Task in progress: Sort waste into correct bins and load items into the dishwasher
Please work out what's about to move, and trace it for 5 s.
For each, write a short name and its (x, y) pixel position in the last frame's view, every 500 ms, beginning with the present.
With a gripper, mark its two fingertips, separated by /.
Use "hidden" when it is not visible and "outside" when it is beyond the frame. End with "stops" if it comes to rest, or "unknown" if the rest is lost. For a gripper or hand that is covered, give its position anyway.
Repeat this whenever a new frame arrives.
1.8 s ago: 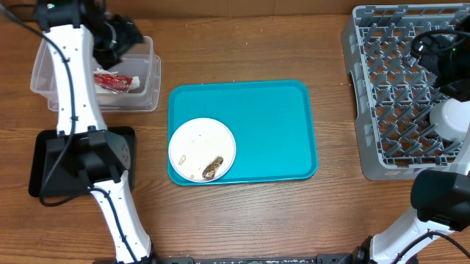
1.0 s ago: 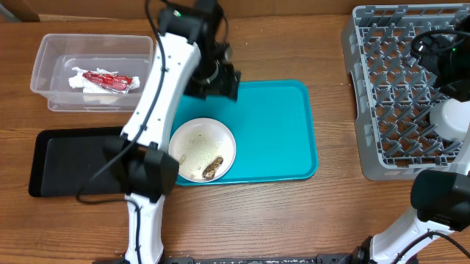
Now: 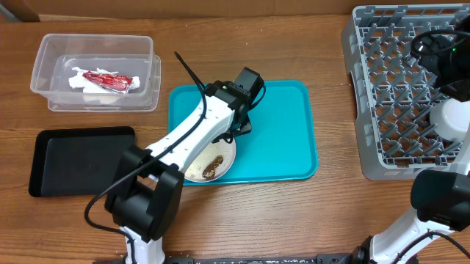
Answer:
white plate: (202, 150) (202, 150) (200, 145) (192, 150) (190, 143) (154, 140) (118, 136) (98, 137) (97, 135) (95, 133) (93, 129)
teal tray: (242, 132) (242, 132) (240, 131) (232, 135) stops
brown food scrap: (213, 167) (213, 167) (209, 164) (200, 169) (192, 164) (157, 158) (122, 153) (100, 157) (97, 159) (91, 158) (84, 159)
white rice: (201, 152) (201, 152) (199, 148) (192, 153) (189, 146) (153, 143) (117, 139) (95, 144) (91, 148) (91, 152) (91, 155)
robot's left gripper: (218, 135)/(236, 129) (221, 141)/(234, 136) (228, 135)/(229, 135) (222, 142)/(222, 142) (221, 133)/(221, 133) (186, 117)/(186, 117) (139, 110)/(140, 110) (114, 108)/(115, 108) (104, 103)/(104, 103) (87, 103)/(87, 103) (84, 107)/(84, 107)

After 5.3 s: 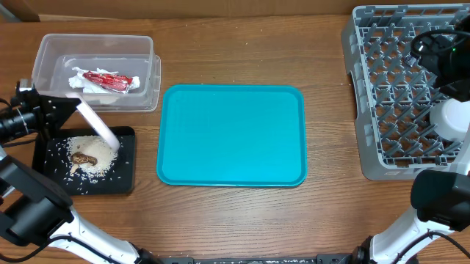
white plate: (93, 122) (121, 118) (149, 114) (198, 119) (227, 127) (222, 134) (222, 134) (222, 134) (222, 134) (222, 134) (219, 138)
robot's left gripper: (80, 102)/(80, 102) (77, 105)/(77, 105) (137, 95)/(137, 95) (233, 110)/(233, 110) (256, 140)/(256, 140) (237, 143)/(256, 149) (200, 124)/(200, 124) (179, 136)/(180, 136) (176, 171)/(176, 171) (180, 180)/(180, 180) (184, 192)/(184, 192)

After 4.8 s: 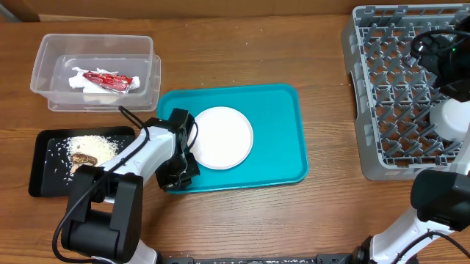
white plate: (220, 138) (218, 138) (217, 139) (217, 139) (217, 139) (217, 139) (217, 139) (241, 123) (299, 85) (357, 47) (389, 26)
robot's left gripper: (183, 188)/(184, 188) (181, 189)/(181, 189) (159, 149)/(159, 149) (63, 152)/(92, 117) stops
robot's right gripper: (402, 65)/(438, 88) (401, 65)/(438, 88) (401, 65)/(438, 88) (401, 60)/(437, 83) (331, 68)/(362, 85) (242, 132)/(266, 130) (240, 139)/(260, 140) (244, 142)/(256, 143) (261, 140)/(261, 140) (378, 56)/(378, 56) (433, 32)/(433, 32)

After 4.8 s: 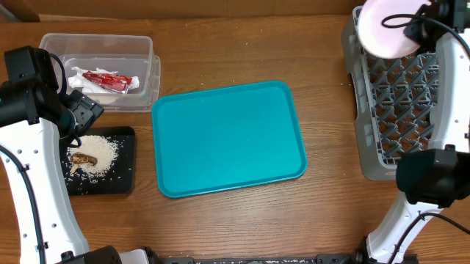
white plate: (392, 24) (385, 30) (378, 36) hidden (379, 31) stops
robot's right gripper: (430, 37)/(431, 37) (434, 41)/(434, 41) (388, 43)/(413, 46) (331, 43)/(372, 49) (304, 112)/(327, 114) (297, 123)/(315, 124) (298, 132)/(310, 132) (295, 133)/(302, 133) (297, 133)/(301, 133) (298, 133)/(301, 134) (302, 133)/(304, 133)

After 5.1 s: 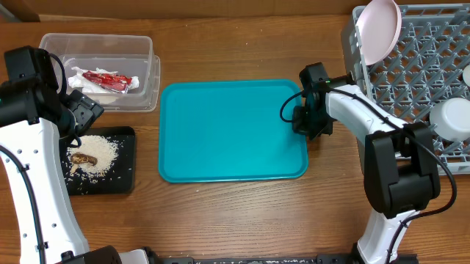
teal tray: (233, 131) (234, 128) (242, 126) (246, 125) stops
robot's right gripper: (303, 133)/(305, 133) (305, 132)/(307, 132) (316, 128)/(321, 128) (318, 108)/(326, 108) (317, 119)/(328, 120) (292, 156)/(335, 157) (294, 158)/(337, 159) (279, 129)/(319, 124) (316, 116)/(356, 117) (318, 147)/(350, 142) (327, 150)/(361, 141)

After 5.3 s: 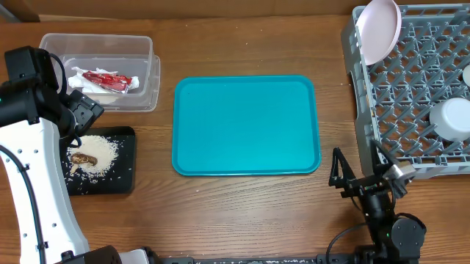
robot's left gripper: (63, 154)/(92, 118) (63, 154)/(92, 118) (63, 154)/(92, 118) (63, 154)/(92, 118) (63, 154)/(92, 118) (86, 155)/(118, 125) (129, 146)/(162, 133) (134, 162)/(167, 153) (129, 161)/(164, 155) (122, 157)/(162, 154) (122, 156)/(162, 155)
robot's right gripper: (336, 147)/(371, 139) (340, 147)/(374, 147) (340, 148)/(379, 146) stops

